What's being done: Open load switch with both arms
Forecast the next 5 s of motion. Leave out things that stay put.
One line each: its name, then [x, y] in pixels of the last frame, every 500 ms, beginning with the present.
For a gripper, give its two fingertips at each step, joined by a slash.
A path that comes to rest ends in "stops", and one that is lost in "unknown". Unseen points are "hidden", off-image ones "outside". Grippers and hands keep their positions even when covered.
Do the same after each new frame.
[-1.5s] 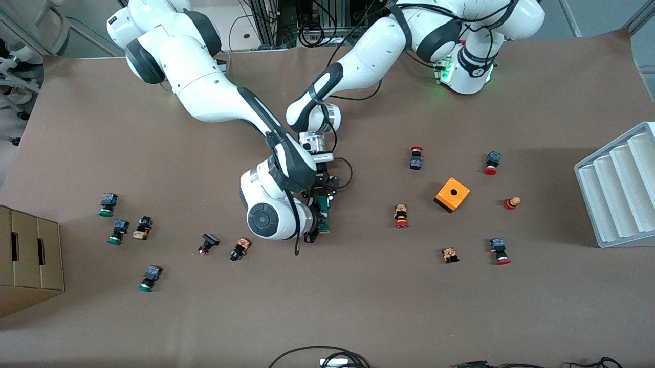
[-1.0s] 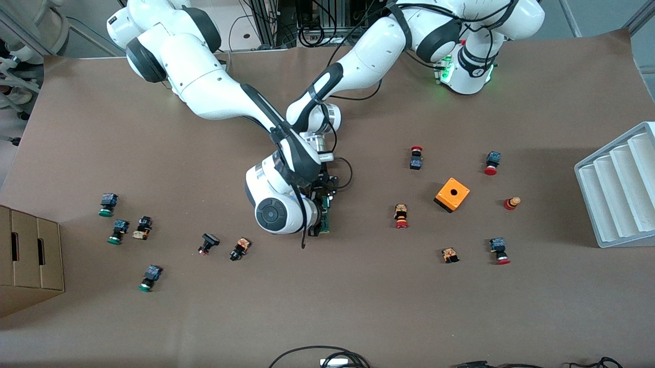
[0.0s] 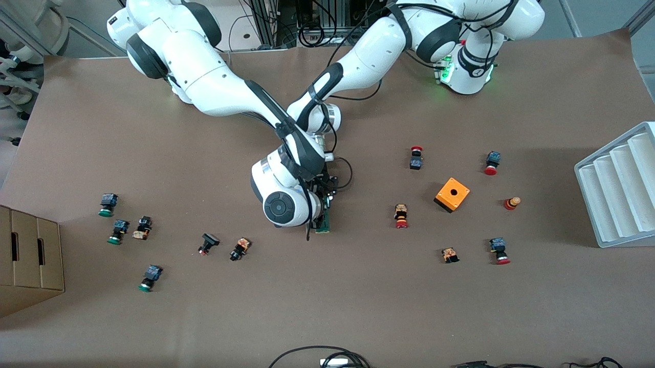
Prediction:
robot's left gripper: [314, 211]/[328, 209] [315, 211]/[328, 209] [314, 211]/[328, 209] [314, 211]/[328, 209] [312, 211]/[330, 208] [307, 208]/[332, 204] [303, 207]/[329, 203] [299, 203]/[326, 199] [294, 199]/[322, 195] [295, 195]/[324, 190] [299, 192]/[330, 187]
robot's right gripper: [323, 203]/[323, 209] [323, 203]/[322, 209] [322, 203]/[322, 209] [317, 200]/[317, 217] [273, 195]/[282, 226] [211, 175]/[233, 200] [119, 158]/[152, 168] [17, 154]/[58, 150] [11, 152]/[52, 148] [15, 152]/[55, 148] [4, 152]/[47, 148]

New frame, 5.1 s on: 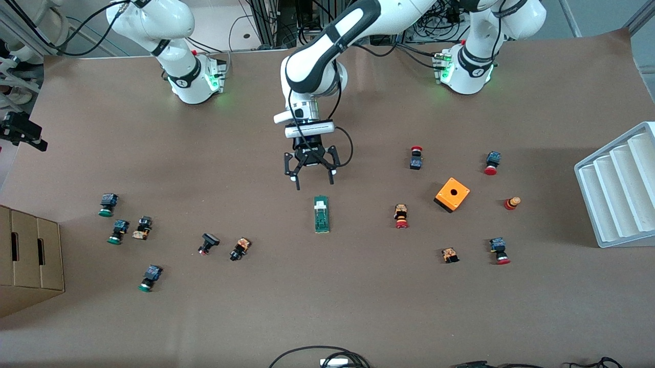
robot's left gripper: [300, 192]/[331, 186] [310, 191]/[343, 184] [321, 187]/[354, 180] [342, 177]/[378, 171] [363, 174]/[399, 169] [388, 188]/[425, 180] [419, 208]/[455, 198] [444, 217]/[482, 205] [475, 219]/[516, 209] [506, 217]/[546, 206] [554, 206]/[593, 195]
robot's right gripper: [4, 152]/[47, 148] [10, 157]/[52, 153] [24, 169]/[66, 163] [30, 174]/[73, 167] [19, 175]/[60, 170] stops

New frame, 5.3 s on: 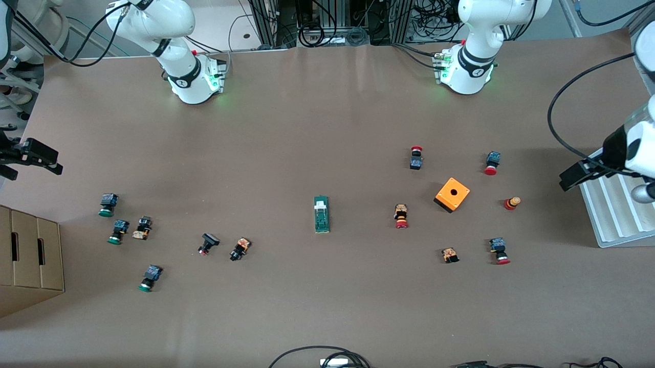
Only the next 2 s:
robot's left gripper: [565, 188]/[603, 175] [597, 181]/[633, 169] stops

